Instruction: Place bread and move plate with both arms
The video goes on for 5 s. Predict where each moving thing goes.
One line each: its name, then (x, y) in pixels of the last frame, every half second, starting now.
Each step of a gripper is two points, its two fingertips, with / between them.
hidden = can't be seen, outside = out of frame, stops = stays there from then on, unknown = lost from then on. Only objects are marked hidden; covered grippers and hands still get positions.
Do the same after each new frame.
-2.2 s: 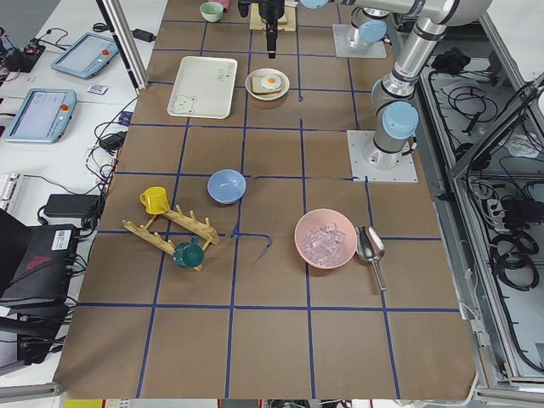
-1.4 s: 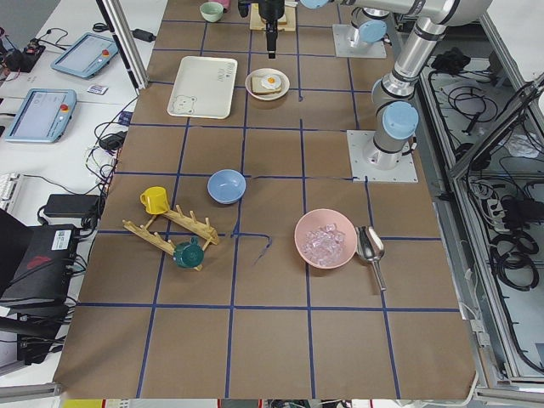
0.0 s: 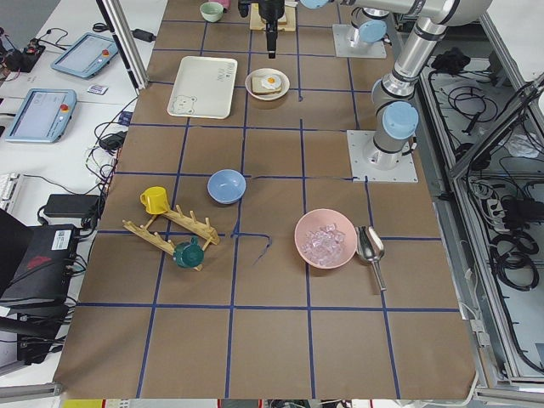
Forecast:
robot's right gripper: outside outside outside outside (258, 5)/outside (260, 16)/(264, 7) (261, 21)/(265, 12) (262, 23)/(266, 14) (263, 24)/(266, 16) (264, 24)/(266, 18) (264, 21)/(265, 21)

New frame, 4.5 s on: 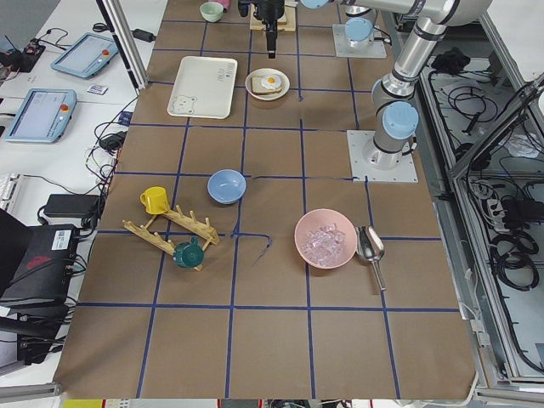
plain bread slice: (276, 17) (276, 17) (276, 17) (279, 13) (284, 4) (278, 31) (270, 62) (270, 65) (270, 68) (268, 73) (264, 77)
robot's right gripper: (264, 24)/(266, 18) (264, 21)/(265, 21) (265, 17)/(265, 16) (264, 6)/(264, 5) (260, 6)/(260, 6) (259, 33)/(260, 33) (261, 52)/(261, 52) (263, 58)/(264, 57) (260, 61)/(261, 60) (255, 64)/(255, 64) (254, 69)/(260, 65)

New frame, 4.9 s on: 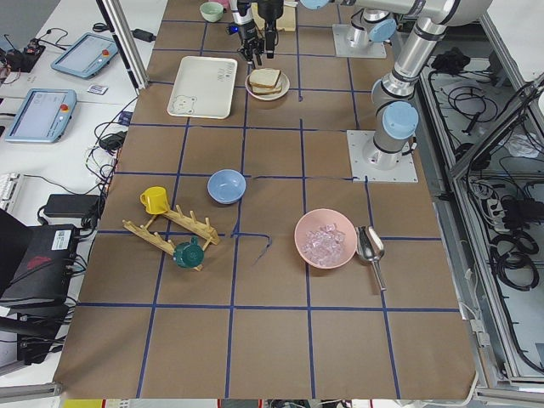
robot's left gripper: (270, 59)/(271, 41) (270, 59)/(271, 41) (271, 59)/(271, 41) (270, 61)/(270, 43) (266, 71)/(265, 54) (261, 89)/(259, 73) (261, 102)/(260, 87) (264, 107)/(262, 92) (273, 109)/(271, 94) (275, 108)/(273, 94) (275, 100)/(275, 99)
robot's right gripper: (254, 68)/(259, 66) (246, 55)/(256, 49) (250, 27)/(258, 17) (256, 8)/outside (256, 2)/outside outside stops

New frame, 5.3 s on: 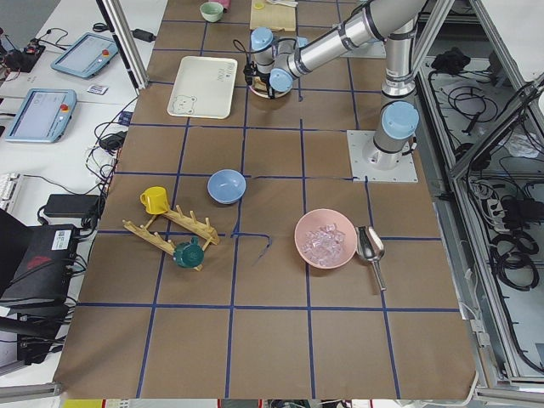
plain bread slice: (264, 75) (250, 72) (236, 69) (222, 67) (215, 71) (208, 76) stops
round cream plate: (268, 82) (253, 79) (239, 76) (225, 73) (217, 76) (210, 81) stops
bread slice with fried egg: (268, 82) (253, 79) (239, 76) (224, 73) (216, 77) (210, 82) stops
robot's left gripper: (273, 98)/(273, 97) (266, 91)/(266, 91) (251, 86)/(251, 85) (228, 83)/(227, 83) (211, 89)/(211, 88) (212, 97)/(212, 97) (213, 100)/(212, 95) (221, 92)/(216, 74) (241, 72)/(236, 53) (263, 61)/(261, 44) (269, 62)/(269, 46)

